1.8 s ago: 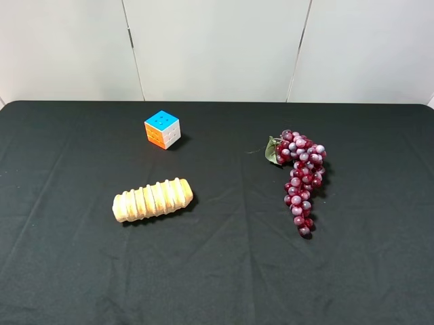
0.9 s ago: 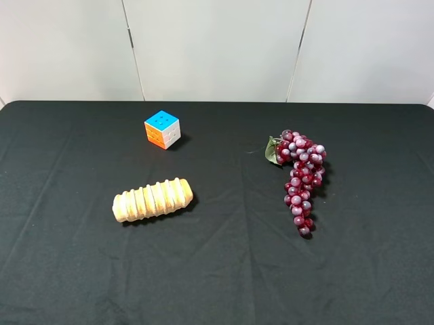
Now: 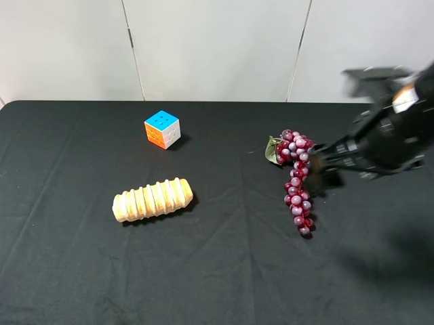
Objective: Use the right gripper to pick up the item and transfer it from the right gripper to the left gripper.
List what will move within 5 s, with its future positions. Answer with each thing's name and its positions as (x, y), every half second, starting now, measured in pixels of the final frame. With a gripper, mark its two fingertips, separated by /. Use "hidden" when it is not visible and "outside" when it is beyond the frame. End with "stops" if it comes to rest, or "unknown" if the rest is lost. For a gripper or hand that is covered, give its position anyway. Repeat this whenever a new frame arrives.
bunch of red grapes: (300, 173) (300, 173) (300, 173) (301, 164) (307, 152) (317, 128) (309, 122) (291, 106) (285, 105) (282, 111) (272, 96)
left gripper: outside outside outside outside outside outside outside outside (25, 191)/(0, 139) (154, 186)/(117, 127) (271, 167)/(236, 114)
right gripper: (306, 191)/(317, 153) (286, 210)/(322, 188) (282, 222)/(315, 213) (294, 198)/(311, 192) (307, 153)/(320, 148) (321, 97)/(332, 92) (320, 75)/(329, 69) (312, 71)/(319, 65) (303, 69)/(309, 63) (296, 68)/(303, 60) (288, 63)/(294, 56)

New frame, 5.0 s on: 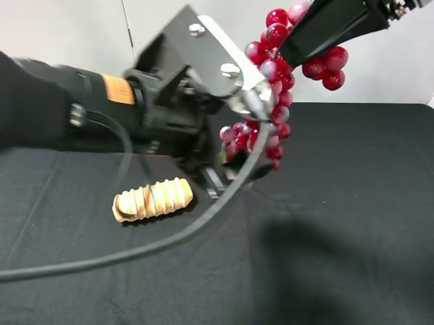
bunch of red grapes: (272, 96) (266, 96) (266, 87) (269, 109) (269, 117) (269, 117) (268, 120) (268, 123) (268, 124) (268, 125) (247, 116)
left gripper: (271, 167)/(236, 114) (301, 143)/(260, 98) (295, 118)/(279, 104) (295, 118)/(279, 104) (294, 119)/(279, 106) (294, 119)/(279, 106) (293, 123)/(279, 109) (292, 127)/(278, 113) (291, 128)/(278, 114) (291, 129)/(278, 115) (271, 119)/(258, 107)
right gripper: (288, 63)/(294, 56) (276, 56)/(282, 49) (276, 55)/(282, 47) (289, 68)/(303, 67) (306, 55)/(317, 57) (399, 20)/(411, 18) outside outside outside outside outside

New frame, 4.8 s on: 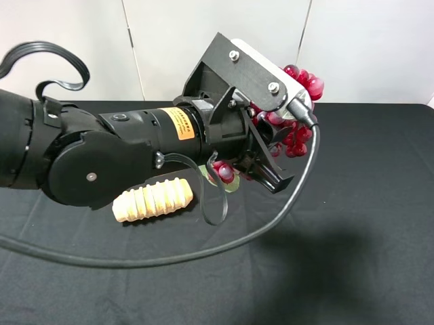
bunch of red grapes: (268, 125) (225, 106) (181, 87) (108, 81) (39, 89) (60, 117) (85, 146) (88, 148) (92, 149) stops
left gripper: (291, 129)/(278, 115) (249, 108)/(236, 98) (206, 86)/(194, 80) (132, 80)/(118, 77) (57, 85)/(42, 83) (78, 111)/(63, 109) (103, 142)/(82, 142) (110, 148)/(77, 147) (116, 153)/(72, 153) (103, 126)/(48, 126) (78, 77)/(12, 78)

